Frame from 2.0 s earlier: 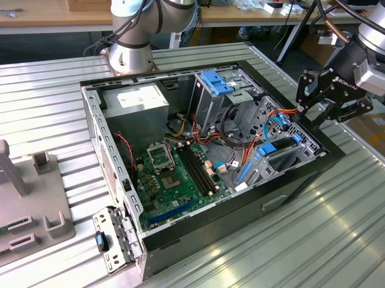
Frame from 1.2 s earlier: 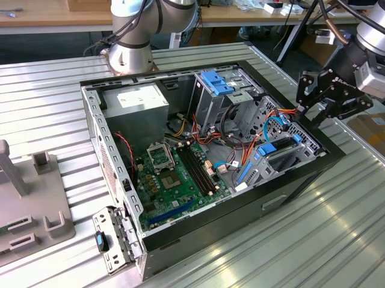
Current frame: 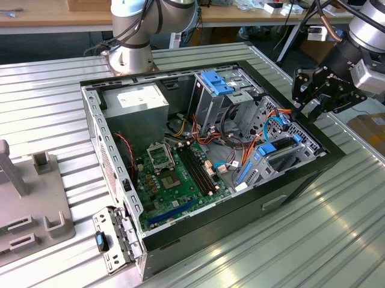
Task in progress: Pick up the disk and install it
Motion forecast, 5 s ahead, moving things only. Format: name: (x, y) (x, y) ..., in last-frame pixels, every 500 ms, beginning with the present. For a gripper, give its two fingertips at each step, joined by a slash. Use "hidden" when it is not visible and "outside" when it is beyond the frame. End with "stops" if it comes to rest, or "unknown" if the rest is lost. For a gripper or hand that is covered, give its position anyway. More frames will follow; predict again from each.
gripper: (296, 113)/(312, 117) (296, 111)/(312, 115) (295, 109)/(310, 112) (289, 102)/(303, 106) (287, 101)/(302, 104) (291, 100)/(306, 104) (294, 102)/(308, 106) (294, 103)/(309, 106) (293, 105)/(308, 109) stops

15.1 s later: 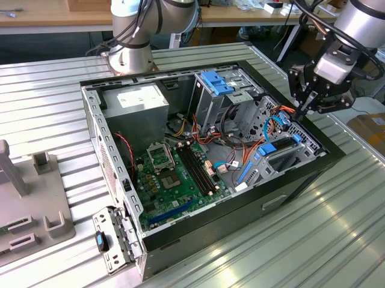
orange SATA power cable: (284, 110) (282, 112) (280, 113) (280, 113) (280, 114) (279, 115) (279, 117) (278, 119) (277, 120) (278, 122) (278, 124)
gripper: (299, 114)/(301, 116) (294, 116)/(297, 117) (291, 117)/(294, 119) (292, 118)/(295, 120) (292, 119)/(295, 120) (291, 120)/(293, 122) (287, 121)/(290, 123) (287, 124)/(289, 126) (290, 127)/(292, 129) (290, 130)/(292, 132) (289, 131)/(292, 134)

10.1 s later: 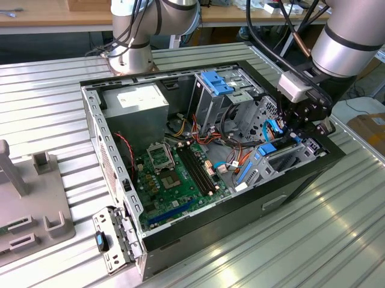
gripper: (285, 136)/(287, 138) (285, 136)/(287, 138) (285, 136)/(287, 139) (284, 138)/(286, 140) (283, 139)/(286, 141) (283, 138)/(286, 141) (282, 137)/(287, 142) (285, 133)/(290, 138) (288, 129)/(293, 134) (289, 128)/(294, 133) (292, 124)/(297, 129)

